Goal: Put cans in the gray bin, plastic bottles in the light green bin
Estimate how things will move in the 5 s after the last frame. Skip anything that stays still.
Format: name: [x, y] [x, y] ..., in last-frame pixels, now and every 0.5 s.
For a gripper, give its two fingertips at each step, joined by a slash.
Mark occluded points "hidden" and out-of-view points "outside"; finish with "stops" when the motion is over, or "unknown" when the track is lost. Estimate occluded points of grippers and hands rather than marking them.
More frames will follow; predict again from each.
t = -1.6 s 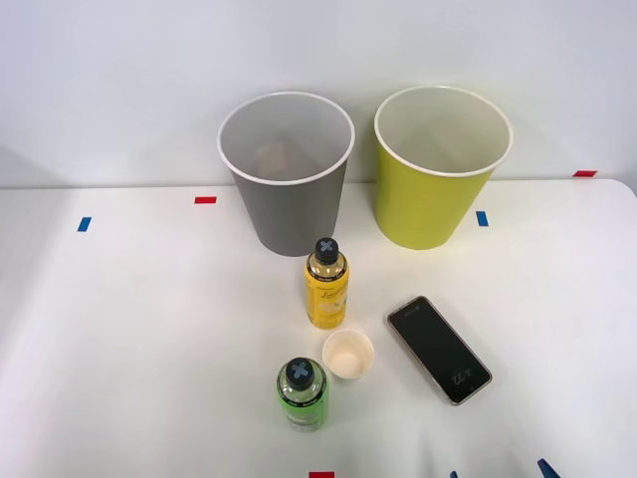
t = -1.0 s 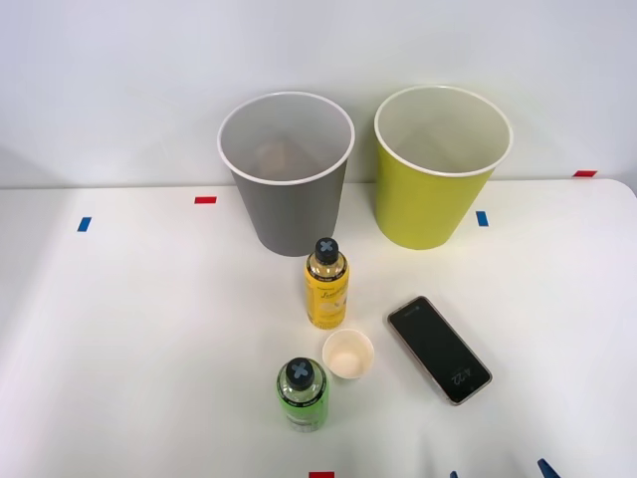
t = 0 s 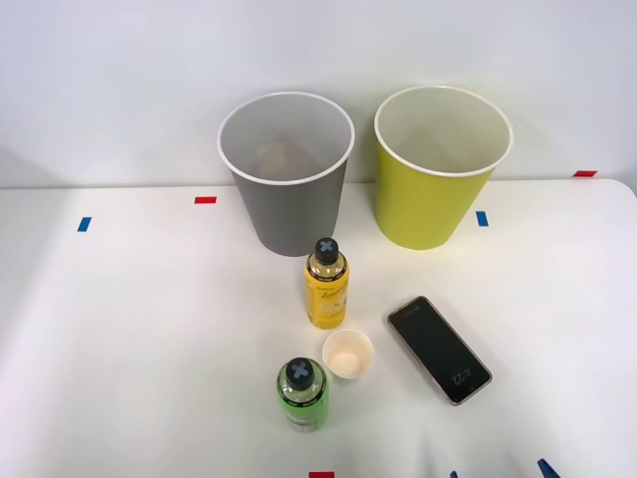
robot's right gripper: [458, 476]/[539, 467] [458, 476]/[539, 467] [458, 476]/[539, 467] [458, 476]/[539, 467] [453, 475]/[532, 461] [432, 476]/[499, 430] outside/[440, 424] outside/[380, 406] [311, 466]/[357, 385] [301, 434]/[345, 359] [288, 436]/[331, 361]

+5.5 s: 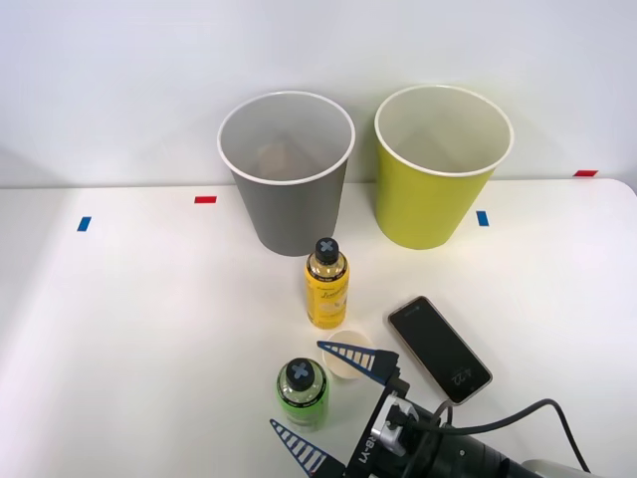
green plastic bottle with black cap: [303, 395] [303, 395] [297, 385] [279, 342] [302, 230] [362, 119] [409, 49] [426, 31] [435, 47] [439, 99] [443, 151]
robot's right gripper: [276, 423]/[319, 349] [275, 409]/[306, 356] [280, 384]/[285, 375] [250, 339]/[257, 330] [277, 213]/[285, 204] [339, 97]/[349, 92] [398, 17]/[407, 13] outside outside [414, 11]/outside [414, 59]/[481, 32]

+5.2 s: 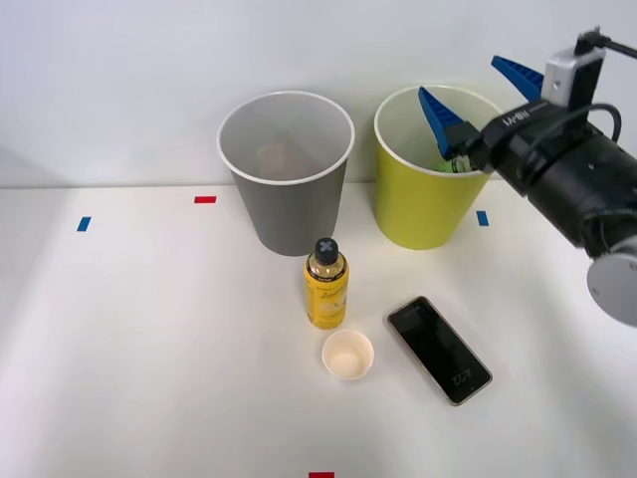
robot's right gripper: [428, 95]/[495, 67] [492, 178]/[564, 159] [535, 266]/[609, 271] [547, 316]/[623, 338] [545, 336]/[623, 360] [544, 340]/[626, 363] [529, 384]/[610, 397] [502, 450]/[590, 451] outside outside outside

